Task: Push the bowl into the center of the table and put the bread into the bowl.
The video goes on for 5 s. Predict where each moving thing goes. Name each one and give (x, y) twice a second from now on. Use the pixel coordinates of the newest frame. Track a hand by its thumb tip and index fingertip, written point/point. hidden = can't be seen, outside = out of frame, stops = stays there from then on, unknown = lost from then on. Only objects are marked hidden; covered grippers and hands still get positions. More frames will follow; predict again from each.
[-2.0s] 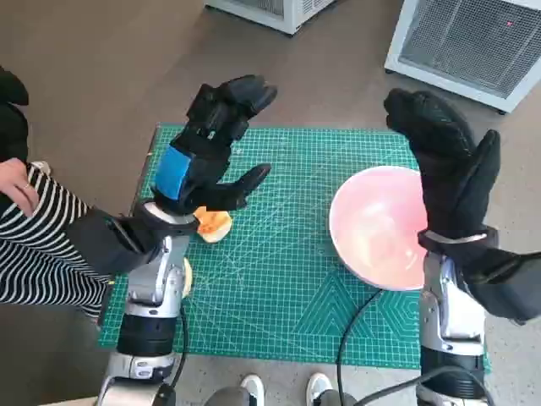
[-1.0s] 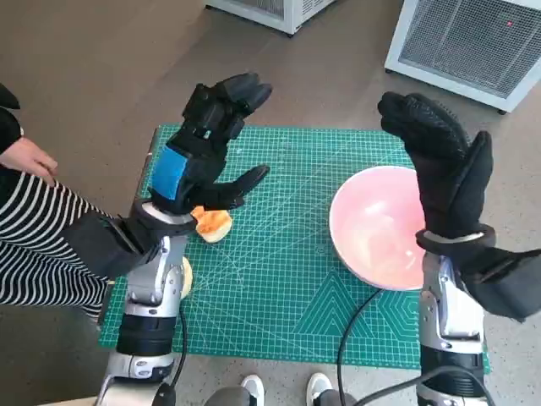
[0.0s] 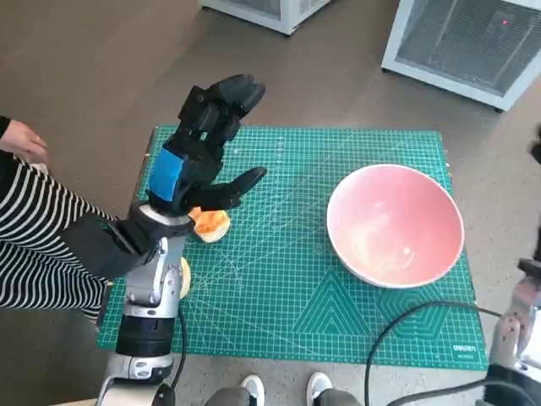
pink bowl: (396, 228) (396, 228) (396, 228) (387, 224) (363, 216) (337, 215) (320, 213) stops
left robot hand: (264, 171)/(251, 79) (265, 170)/(252, 79) (265, 169)/(254, 78) (261, 170)/(248, 77) (253, 171)/(238, 78) (248, 171)/(227, 79) (243, 173)/(222, 81) (244, 174)/(223, 85) (227, 170)/(207, 81) (189, 160)/(197, 78) (178, 187)/(216, 124)
right robot hand: outside outside (539, 195)/(517, 179) (515, 190)/(474, 173) (470, 177)/(432, 164) (445, 162)/(404, 151) (427, 154)/(387, 144) (437, 141)/(396, 131) (495, 124)/(441, 96) (527, 164)/(443, 109) (525, 166)/(443, 113)

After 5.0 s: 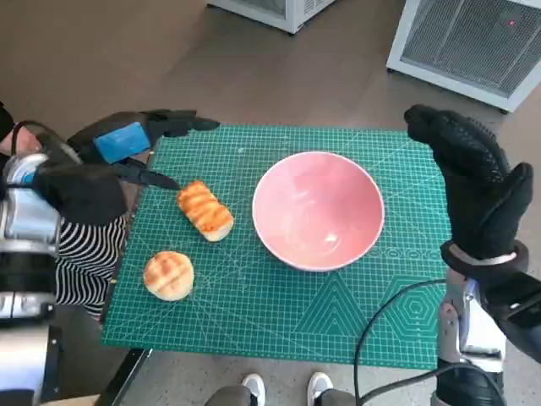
long striped bread: (204, 211) (204, 211) (204, 211) (204, 211) (204, 211) (204, 211) (202, 215) (198, 191) (227, 131) (304, 158) (320, 194)
left robot hand: (178, 187)/(216, 124) (174, 203)/(219, 151) (172, 213)/(218, 167) (178, 222)/(225, 180) (186, 230)/(233, 192) (189, 229)/(230, 202) (189, 228)/(224, 206) (182, 205)/(219, 177) (206, 150)/(254, 114) (279, 169)/(336, 142) (297, 204)/(349, 184)
right robot hand: (525, 166)/(443, 113) (516, 168)/(438, 117) (514, 170)/(437, 121) (517, 172)/(438, 122) (516, 173)/(439, 124) (523, 173)/(442, 124) (525, 173)/(444, 124) (526, 174)/(445, 125) (526, 175)/(445, 125) (522, 179)/(443, 130) (521, 187)/(444, 139)

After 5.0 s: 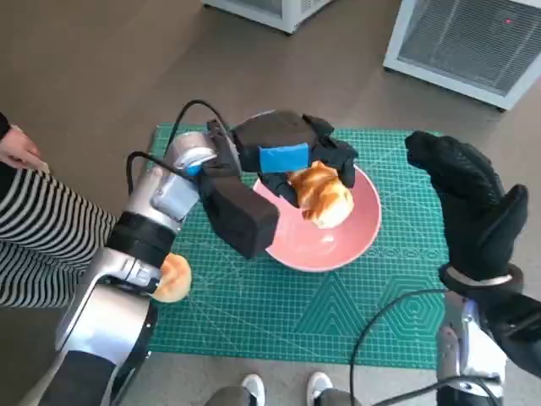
long striped bread: (320, 194) (316, 212) (308, 221) stops
round bread bun: (167, 277) (167, 277) (167, 277) (167, 277) (167, 277) (167, 277) (167, 277) (168, 276) (168, 269) (171, 253) (206, 206)
left robot hand: (297, 204)/(349, 184) (292, 220)/(348, 195) (272, 217)/(341, 170) (223, 202)/(290, 130) (150, 216)/(208, 128) (125, 269)/(183, 195) (131, 302)/(189, 239) (150, 308)/(201, 253) (160, 292)/(204, 252) (164, 274)/(202, 248) (195, 228)/(235, 202)

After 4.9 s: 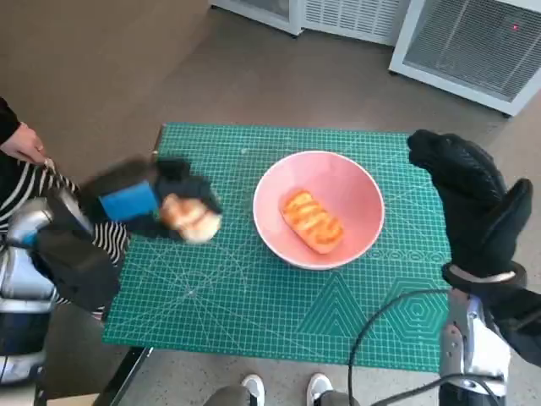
round bread bun: (191, 217) (266, 165) (322, 177) (336, 190) (330, 190) (331, 196) (334, 201) stops
left robot hand: (180, 237)/(219, 211) (255, 194)/(299, 167) (309, 202)/(356, 183) (326, 211)/(370, 190) (323, 216)/(374, 173) (315, 195)/(355, 128) (297, 171)/(318, 84) (267, 166)/(280, 71) (238, 162)/(242, 58) (238, 162)/(239, 58) (238, 162)/(236, 58)
right robot hand: (525, 181)/(448, 136) (522, 180)/(446, 135) (525, 183)/(449, 137) (529, 184)/(452, 136) (530, 179)/(453, 131) (527, 168)/(449, 121) (523, 152)/(444, 106) (522, 133)/(442, 89) (520, 113)/(440, 72) (518, 112)/(439, 71) (515, 111)/(439, 70)
human hand: (44, 151)/(43, 162) (40, 155)/(41, 167) (40, 156)/(38, 168) (37, 157)/(35, 169) (38, 157)/(35, 170) (38, 157)/(34, 170) (39, 156)/(34, 169) (40, 155)/(37, 167) (42, 153)/(41, 165) (45, 152)/(42, 163) (47, 151)/(44, 162)

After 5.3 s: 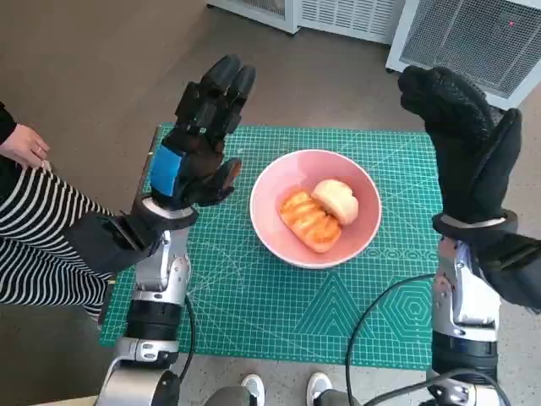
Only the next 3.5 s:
right robot hand: (514, 111)/(439, 69) (512, 114)/(438, 73) (507, 120)/(435, 80) (503, 123)/(432, 83) (499, 125)/(430, 86) (497, 126)/(427, 87) stops
human hand: (48, 150)/(45, 161) (51, 148)/(47, 163) (51, 148)/(48, 163) (51, 151)/(48, 167) (50, 160)/(46, 172) (49, 167)/(44, 179) (44, 169)/(38, 183) (44, 171)/(39, 184)

